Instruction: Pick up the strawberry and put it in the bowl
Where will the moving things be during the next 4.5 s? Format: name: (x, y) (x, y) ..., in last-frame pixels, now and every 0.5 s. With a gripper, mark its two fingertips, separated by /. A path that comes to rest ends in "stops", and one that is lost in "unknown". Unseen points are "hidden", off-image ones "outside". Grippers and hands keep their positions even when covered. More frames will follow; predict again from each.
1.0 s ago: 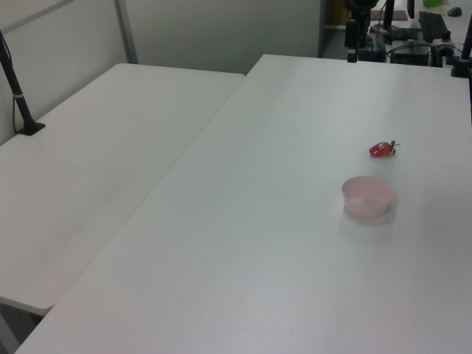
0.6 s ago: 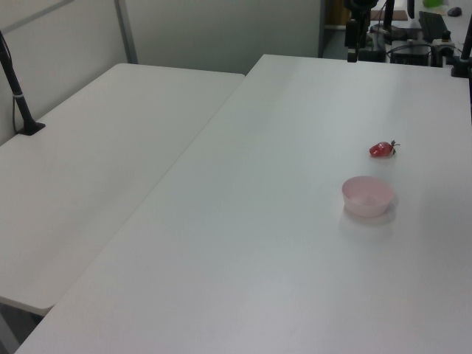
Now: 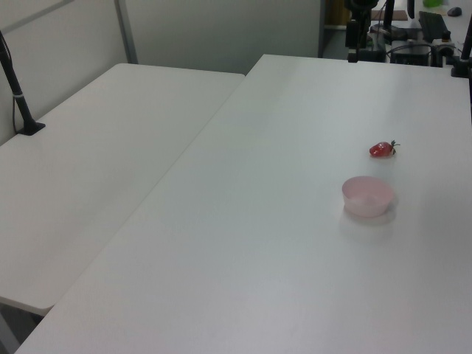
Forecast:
red strawberry: (383, 150) (383, 150) (383, 150) (383, 150) (383, 150) (384, 150) (382, 141) (374, 144) (368, 179) (363, 201)
black robot gripper: (353, 61)/(361, 46) (355, 69)/(362, 54) (365, 112)/(369, 94) (382, 143)/(383, 124) (381, 153)/(381, 136) (381, 155)/(382, 145) (379, 147)/(379, 138) (371, 151)/(371, 141) (365, 173)/(366, 158) (361, 176)/(363, 153)

